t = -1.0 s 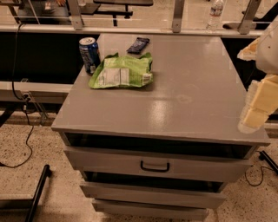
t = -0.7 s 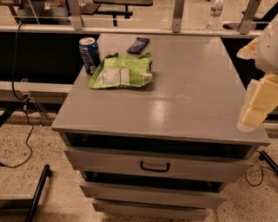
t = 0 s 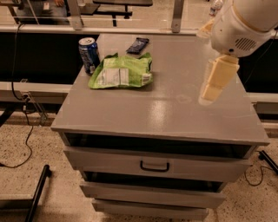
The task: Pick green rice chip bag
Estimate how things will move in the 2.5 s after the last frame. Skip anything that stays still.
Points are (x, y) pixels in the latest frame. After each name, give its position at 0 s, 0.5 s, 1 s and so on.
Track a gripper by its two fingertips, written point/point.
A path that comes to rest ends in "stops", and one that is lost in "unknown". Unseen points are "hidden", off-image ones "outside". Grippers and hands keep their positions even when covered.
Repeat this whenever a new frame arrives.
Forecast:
robot gripper: (204, 103)/(204, 92) (179, 95)/(180, 84) (155, 87)/(156, 76) (137, 82)/(139, 70) (133, 81)/(136, 71) (138, 74)/(140, 68)

